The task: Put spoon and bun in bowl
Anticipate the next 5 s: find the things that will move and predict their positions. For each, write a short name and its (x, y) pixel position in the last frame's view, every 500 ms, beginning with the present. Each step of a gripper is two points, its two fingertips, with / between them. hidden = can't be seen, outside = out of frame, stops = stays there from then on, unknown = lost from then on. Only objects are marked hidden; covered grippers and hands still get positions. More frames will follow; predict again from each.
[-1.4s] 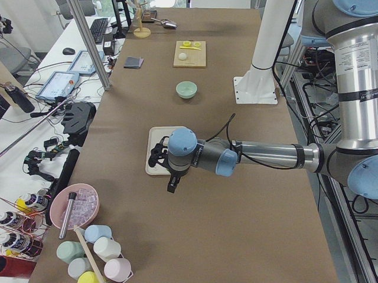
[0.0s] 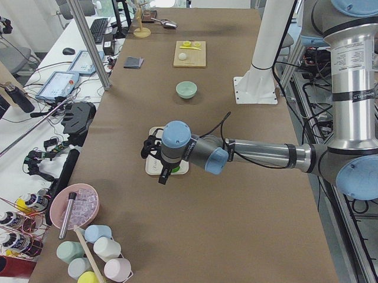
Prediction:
white spoon: hidden (172, 143) (172, 143) (172, 143) (172, 143) (171, 137) (174, 116) (179, 90) stops
robot's left gripper: (165, 180)/(173, 162) (159, 156)/(164, 140) (163, 147)/(166, 134) (167, 146)/(171, 136) (170, 146)/(172, 139) (170, 137)/(170, 136) (171, 107)/(171, 106) (179, 91)/(180, 90) (180, 87)/(180, 86) (181, 86)/(182, 82) (181, 89)/(182, 77)
robot's right gripper: (190, 4)/outside (188, 8)/(187, 5) (187, 18)/(186, 15) (187, 21)/(185, 17) (187, 21)/(185, 18) (186, 23)/(185, 20) (185, 32)/(184, 28) (186, 43)/(185, 38) (185, 51)/(184, 46) (185, 55)/(184, 50) (185, 55)/(184, 54)

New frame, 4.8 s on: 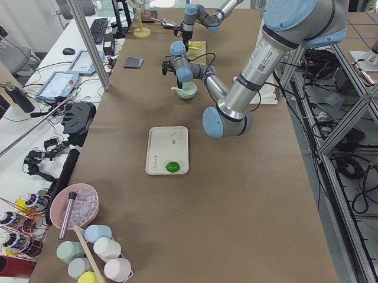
white round bun: hidden hidden hidden (188, 77) (189, 81) (192, 88) stops
robot's left gripper: (181, 88)/(182, 79) (180, 88)/(181, 76) (178, 92)/(179, 80) (168, 110)/(173, 97) (164, 115)/(169, 102) (156, 120)/(161, 106) (141, 137)/(150, 123) (148, 163)/(159, 147) (152, 181)/(164, 165) (154, 183)/(166, 167) (156, 188)/(167, 172)
robot's right gripper: (185, 56)/(184, 52) (184, 55)/(184, 54) (182, 57)/(182, 57) (189, 73)/(189, 72) (189, 82)/(190, 81) (185, 68)/(187, 64) (179, 33)/(179, 28) (178, 11)/(176, 7) (180, 5)/(178, 0) (181, 2)/outside outside

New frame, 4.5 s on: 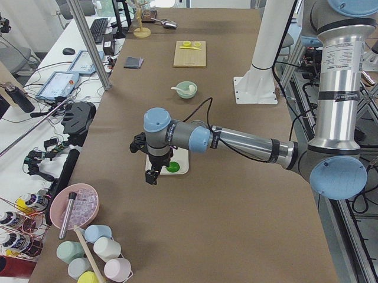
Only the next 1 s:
robot's left gripper: (155, 183)/(166, 167) (156, 188)/(167, 172) (155, 192)/(166, 174)

